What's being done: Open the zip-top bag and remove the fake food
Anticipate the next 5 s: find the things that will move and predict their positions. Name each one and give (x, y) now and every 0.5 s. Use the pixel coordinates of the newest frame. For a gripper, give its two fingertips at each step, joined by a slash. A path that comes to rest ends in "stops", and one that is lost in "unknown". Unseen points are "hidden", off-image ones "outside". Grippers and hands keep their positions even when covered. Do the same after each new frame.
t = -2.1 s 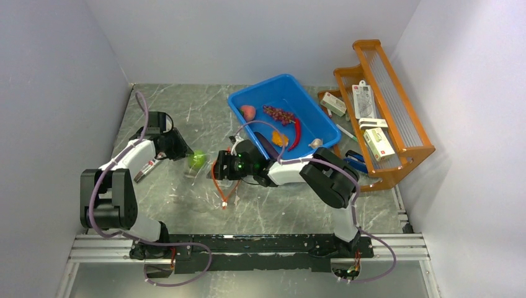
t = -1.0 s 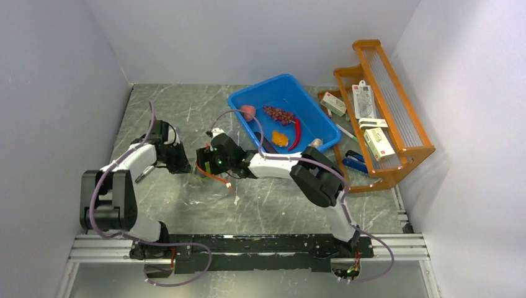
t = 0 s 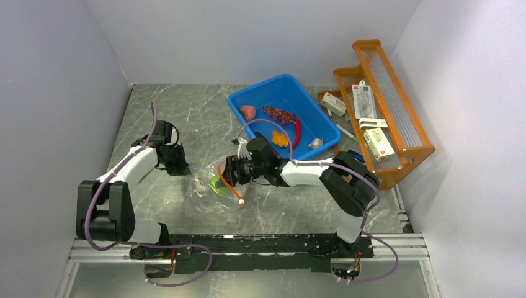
round green fake fruit: (218, 183) (226, 174) (234, 166) (256, 153) (283, 142) (284, 147) hidden hidden (300, 148) stops
robot's left gripper: (190, 173)/(190, 173) (188, 174)/(188, 174) (188, 174)/(188, 174) (188, 173)/(188, 173) (183, 172)/(190, 170) (177, 168)/(188, 164) (174, 167)/(186, 163) (166, 165)/(183, 158) (165, 166)/(182, 159) (165, 167)/(182, 160) (181, 184)/(194, 174)
robot's right gripper: (217, 185)/(225, 183) (225, 177)/(235, 171) (230, 176)/(240, 169) (249, 155)/(261, 151) (284, 144)/(297, 145) (275, 142)/(291, 142) (269, 147)/(280, 145) (239, 173)/(245, 169) (235, 177)/(242, 174) (229, 185)/(233, 182) (215, 190)/(221, 188)

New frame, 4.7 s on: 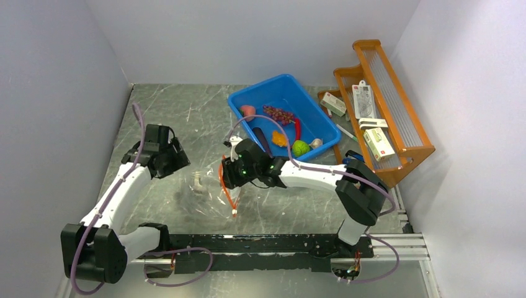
clear zip-top bag with orange zipper: (209, 189) (208, 192) (207, 195) (206, 196) (208, 197) (210, 198) (213, 197) (217, 196) stops
cream fake mushroom: (198, 183) (195, 189) (194, 191) (196, 190) (199, 190) (200, 193) (201, 194) (203, 196) (205, 195) stops
robot's left gripper: (173, 171)/(188, 163) (183, 187)/(194, 177) (191, 189)/(193, 186) (183, 188)/(189, 181) (189, 201)/(192, 198) (196, 200)/(196, 200) (197, 198)/(197, 198) (199, 199)/(199, 199) (199, 199)/(199, 199) (204, 198)/(204, 198) (204, 198)/(204, 198)
robot's right gripper: (221, 184)/(227, 181) (211, 195)/(218, 193) (198, 199)/(207, 197) (205, 192)/(211, 190) (206, 194)/(213, 191) (199, 201)/(206, 198) (210, 197)/(211, 197) (212, 192)/(216, 191) (219, 185)/(220, 185) (207, 200)/(209, 200) (213, 199)/(218, 198)

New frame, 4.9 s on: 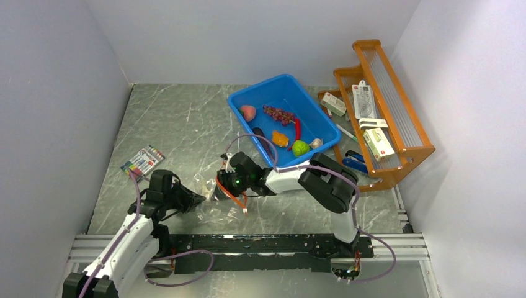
clear zip-top bag with orange zipper: (219, 198) (223, 196) (222, 197) (225, 197) (235, 191) (234, 191) (239, 189) stops
cream fake mushroom: (207, 192) (209, 196) (207, 196) (210, 194) (222, 189) (221, 190) (226, 190) (228, 195) stops
robot's left gripper: (204, 198)/(204, 198) (204, 200)/(204, 200) (206, 201)/(206, 201) (206, 201)/(206, 201) (204, 204)/(206, 201) (211, 199)/(213, 197) (205, 202)/(205, 202) (211, 192)/(217, 184) (217, 189)/(217, 189) (211, 190)/(211, 190) (203, 194)/(203, 194)
robot's right gripper: (211, 199)/(216, 198) (219, 199)/(221, 199) (211, 200)/(215, 199) (214, 199)/(215, 199) (227, 192)/(228, 192) (226, 192)/(227, 192) (233, 192)/(234, 192) (235, 195)/(236, 195) (232, 200)/(234, 199) (235, 193)/(237, 192) (245, 195)/(247, 194)

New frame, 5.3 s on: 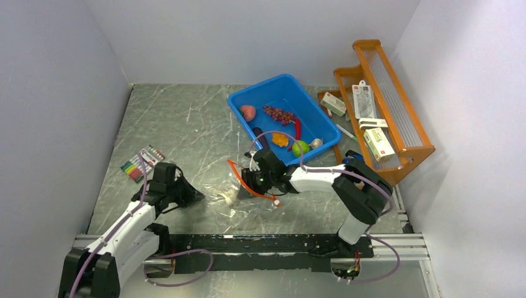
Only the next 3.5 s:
cream fake mushroom: (228, 197) (229, 194) (232, 189) (245, 176) (252, 156) hidden hidden hidden
robot's left gripper: (203, 195)/(203, 195) (205, 194)/(205, 194) (204, 195)/(204, 195) (198, 197)/(198, 197) (194, 199)/(194, 199) (191, 193)/(201, 179) (173, 170)/(191, 157) (162, 171)/(181, 159)
robot's right gripper: (237, 198)/(242, 197) (227, 198)/(234, 198) (231, 197)/(232, 197) (243, 181)/(244, 181) (252, 164)/(254, 164) (289, 142)/(291, 143) (283, 148)/(287, 148) (262, 151)/(274, 148)

